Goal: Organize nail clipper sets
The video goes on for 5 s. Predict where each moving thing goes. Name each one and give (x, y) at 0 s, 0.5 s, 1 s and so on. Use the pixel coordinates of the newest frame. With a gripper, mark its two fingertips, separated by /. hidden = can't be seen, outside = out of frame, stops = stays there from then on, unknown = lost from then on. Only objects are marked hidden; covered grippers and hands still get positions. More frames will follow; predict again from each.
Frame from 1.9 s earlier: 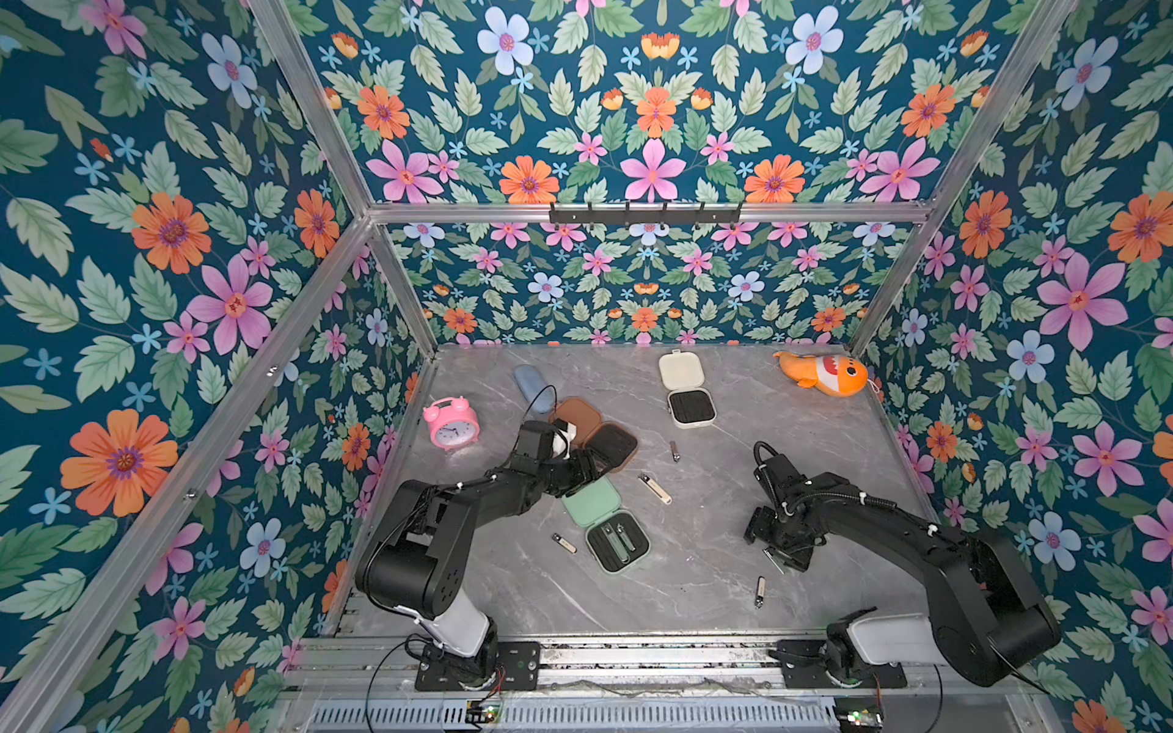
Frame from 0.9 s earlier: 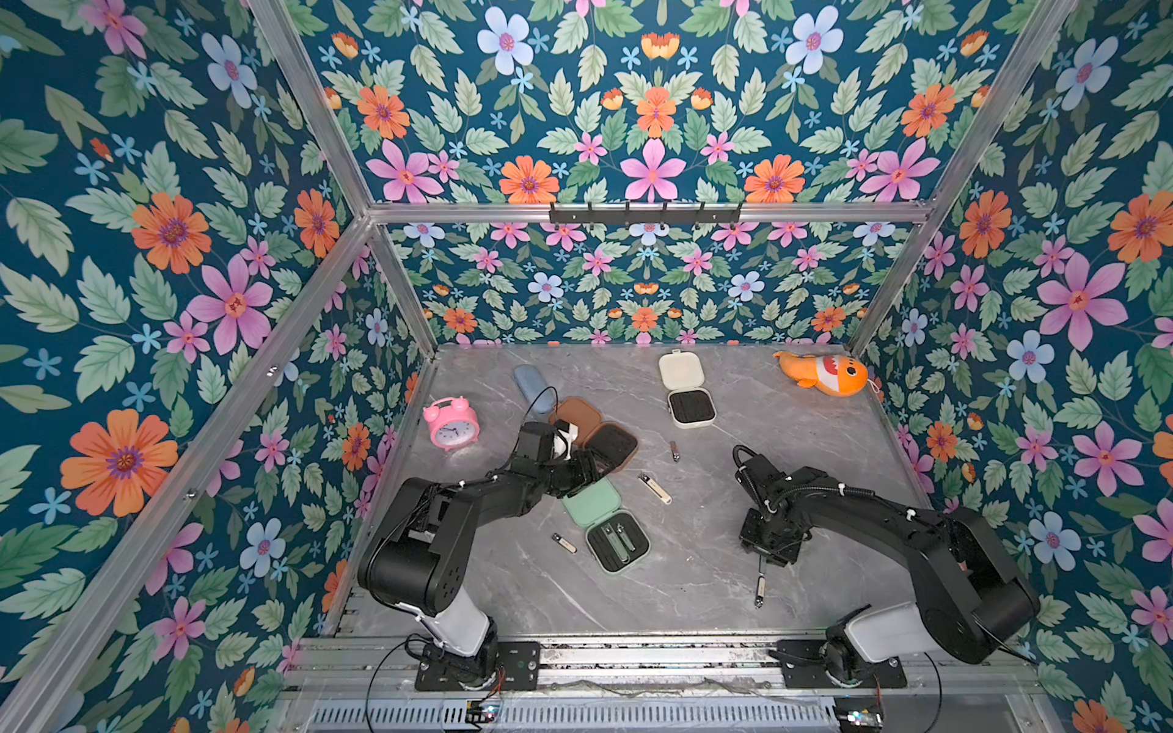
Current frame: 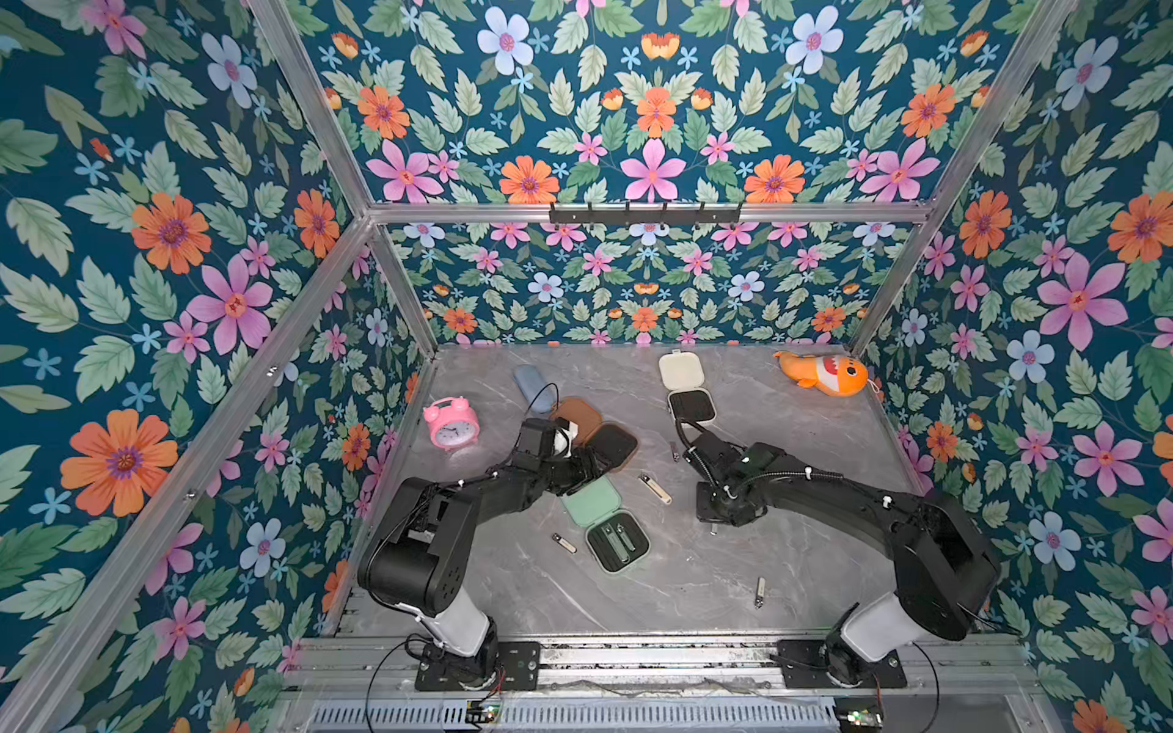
green nail file: (713, 522) (663, 529) (632, 534) stops
robot's left gripper: (597, 474)/(613, 464) (589, 484)/(608, 473) (584, 486)/(604, 476) (585, 483)/(604, 474) (586, 483)/(605, 474) (586, 483)/(605, 474) (586, 483)/(605, 474) (586, 483)/(605, 474) (586, 483)/(605, 474) (585, 473)/(605, 464) (559, 481)/(579, 468)
robot's right gripper: (712, 515)/(717, 516) (641, 509)/(645, 508) (625, 520)/(628, 518) (628, 529)/(631, 526) (632, 531)/(635, 529) (632, 530)/(640, 524) (629, 520)/(636, 516) (631, 531)/(632, 530) (633, 534)/(634, 533) (632, 531)/(633, 531) (634, 529)/(649, 524)

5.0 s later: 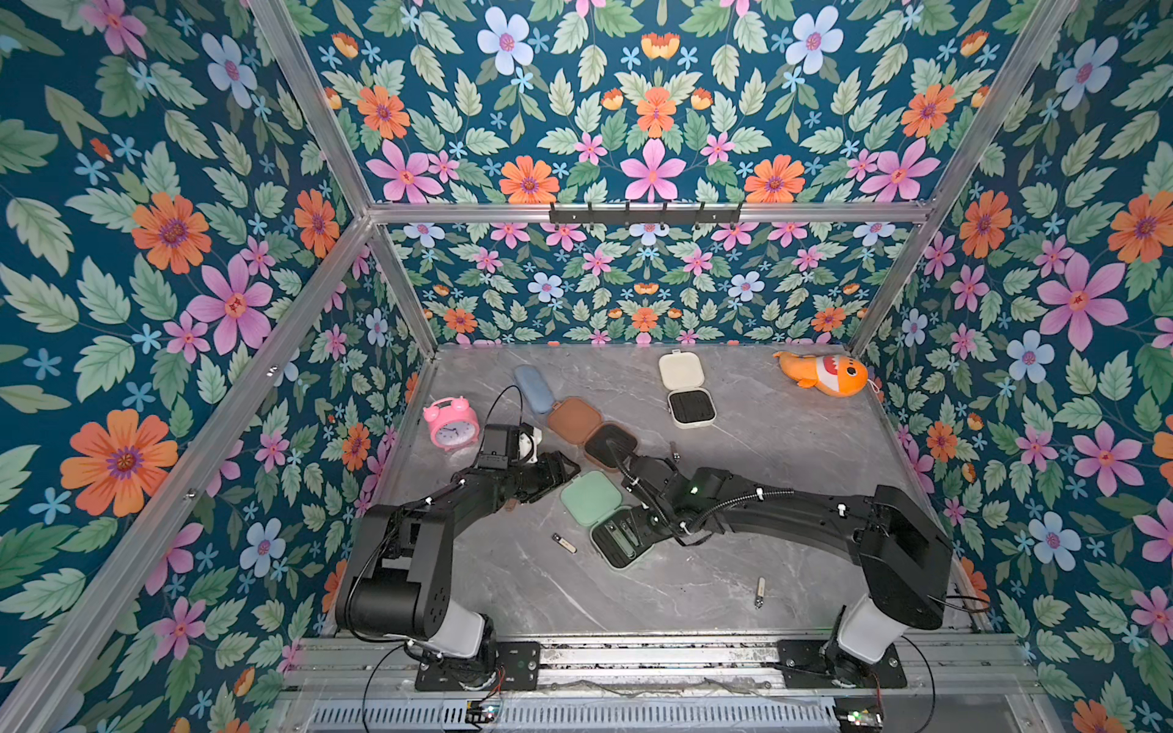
green manicure case: (607, 519) (607, 516) (607, 513) (605, 510) (603, 507) (603, 504) (604, 501) (600, 496) (592, 493) stops
robot's left gripper: (559, 481)/(579, 468) (561, 493)/(580, 481) (561, 492)/(581, 481) (557, 469)/(577, 460) (570, 469)/(588, 463) (575, 456)/(593, 451) (576, 459)/(594, 453) (595, 476)/(608, 468) (600, 499)/(615, 486) (579, 477)/(601, 471) (581, 485)/(603, 484)
robot's right gripper: (634, 529)/(649, 524) (644, 564)/(658, 561) (645, 554)/(658, 553) (648, 547)/(661, 546) (641, 545)/(653, 545) (640, 544)/(652, 544) (643, 541)/(655, 542) (640, 520)/(652, 522) (644, 499)/(656, 501) (623, 488)/(636, 492) (615, 489)/(629, 493)

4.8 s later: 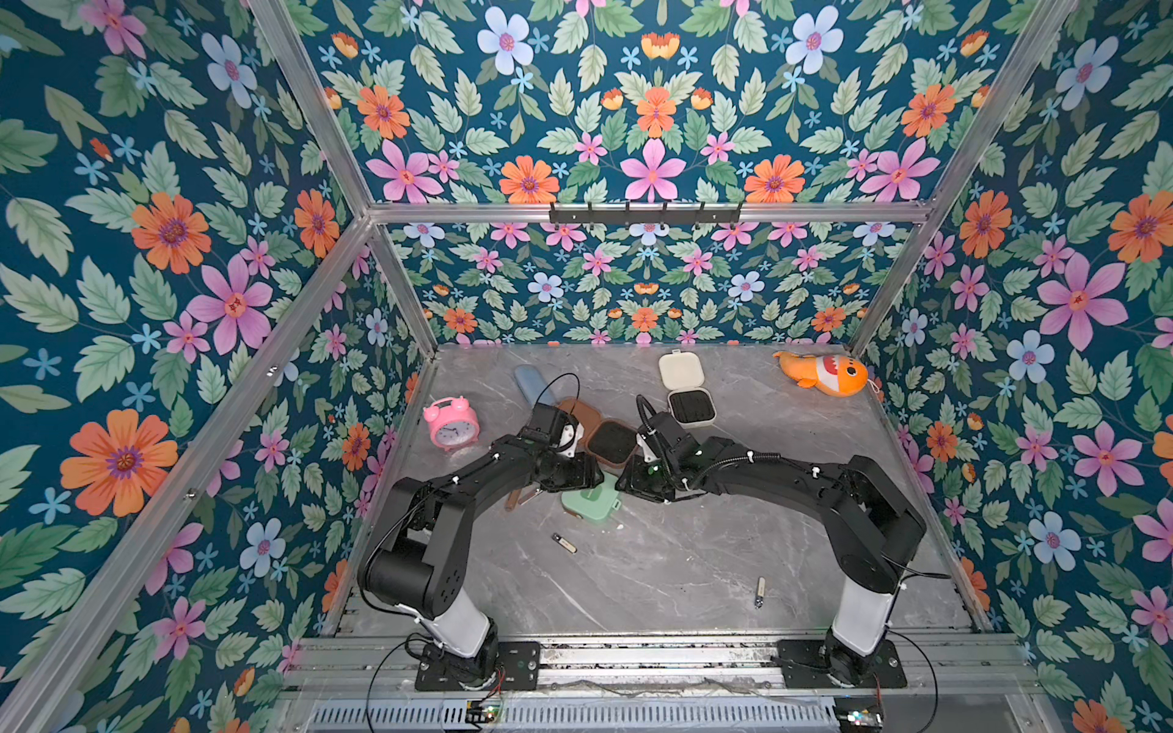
green manicure case: (590, 495) (590, 495) (590, 495) (588, 493) (591, 495) (607, 509) (641, 535) (665, 536) (676, 541) (696, 532) (722, 505)
robot's left gripper: (576, 486)/(600, 483) (582, 485)/(603, 484) (582, 483)/(603, 481) (555, 484)/(581, 480) (573, 489)/(592, 487) (580, 504)/(599, 503) (624, 528)/(644, 527) (680, 492)/(699, 489) (609, 438)/(631, 432) (564, 447)/(586, 439) (568, 431)/(588, 424)
robot's right gripper: (616, 486)/(630, 491) (611, 498)/(623, 502) (608, 500)/(619, 504) (606, 500)/(616, 504) (605, 499)/(615, 504) (620, 510)/(632, 514) (669, 535)/(683, 540) (708, 531)/(741, 543) (671, 563)/(720, 566) (670, 545)/(716, 550) (718, 505)/(759, 520)

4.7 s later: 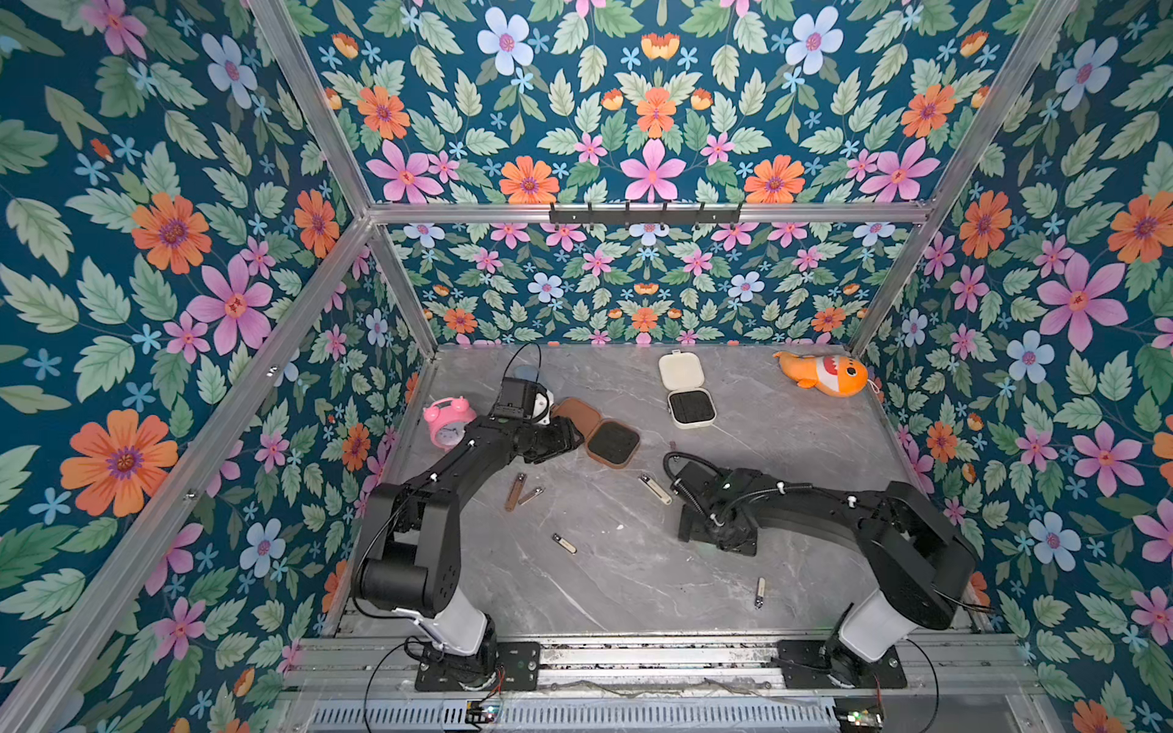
green manicure case: (709, 524) (730, 492) (742, 473) stops
brown manicure case: (594, 431) (594, 431) (596, 431) (593, 446) (588, 480) (592, 498) stops
brown nail file: (515, 491) (515, 491) (515, 491) hidden (515, 491) (515, 491) (515, 491) (515, 489) (515, 484) (550, 482) (626, 508)
robot's left gripper: (562, 446)/(583, 438) (580, 425)/(600, 421) (585, 432)/(603, 433) (588, 455)/(604, 458) (580, 491)/(600, 496) (551, 460)/(574, 460) (516, 459)/(540, 455) (509, 484)/(533, 482) (513, 486)/(522, 485) (521, 456)/(530, 456) (650, 492)/(659, 494)
robot's right gripper: (689, 535)/(735, 545) (713, 482)/(751, 496) (703, 469)/(728, 477) (691, 462)/(714, 469) (687, 466)/(710, 472) (675, 464)/(700, 470) (659, 476)/(683, 480) (656, 471)/(679, 475) (655, 469)/(678, 473) (670, 463)/(701, 473) (719, 491)/(746, 502)

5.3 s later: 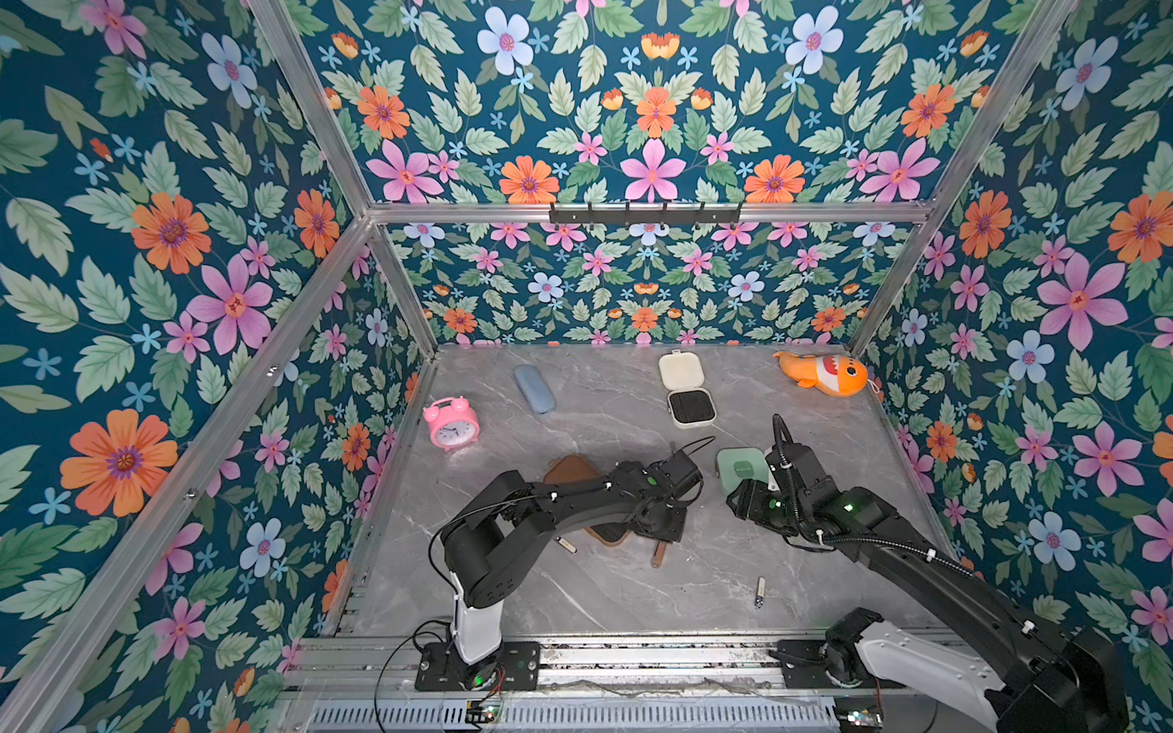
brown nail file: (660, 548) (660, 548) (660, 548) (660, 548) (661, 547) (660, 545) (661, 545) (661, 541) (639, 517) (619, 512) (616, 519)
robot's left gripper: (659, 530)/(669, 532) (652, 496)/(677, 499) (553, 471)/(577, 465) (544, 480)/(566, 473) (549, 478)/(570, 471) (556, 468)/(575, 462) (556, 469)/(576, 462) (558, 473)/(578, 466) (564, 469)/(583, 463) stops
robot's right gripper: (727, 500)/(753, 511) (707, 518)/(735, 525) (649, 526)/(678, 531) (653, 542)/(674, 545) (660, 536)/(665, 537) (656, 533)/(677, 535) (652, 539)/(669, 540) (660, 541)/(667, 542) (627, 505)/(634, 503) (608, 506)/(613, 502) (600, 517)/(605, 513)

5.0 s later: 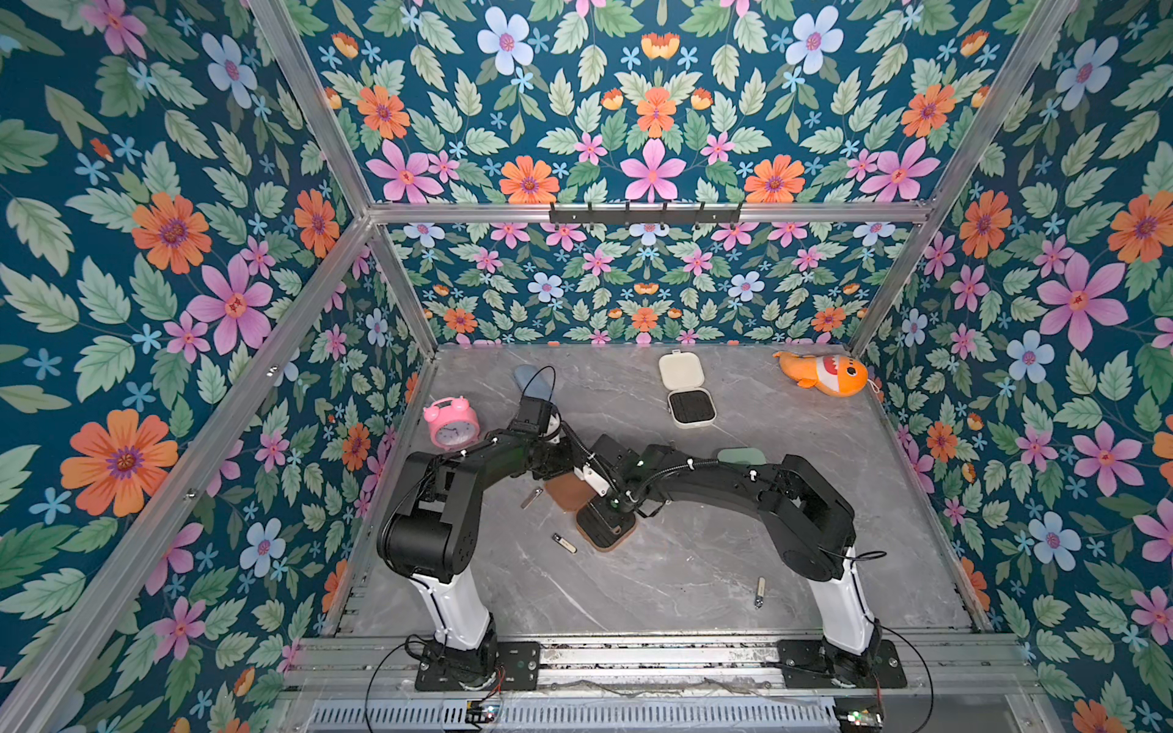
robot's left gripper: (567, 467)/(584, 461) (568, 468)/(584, 462) (568, 469)/(584, 463) (568, 468)/(584, 462) (567, 467)/(584, 461) (567, 465)/(583, 459) (565, 456)/(582, 450) (561, 467)/(578, 460) (561, 470)/(578, 463) (560, 472)/(578, 464) (540, 470)/(557, 461)
robot's right gripper: (600, 517)/(605, 513) (601, 521)/(608, 517) (604, 527)/(610, 524) (601, 530)/(607, 527) (596, 533)/(602, 530) (593, 529)/(608, 522) (595, 526)/(617, 516) (604, 536)/(616, 530) (608, 537)/(614, 534) (606, 540)/(611, 538) (600, 542)/(604, 540)

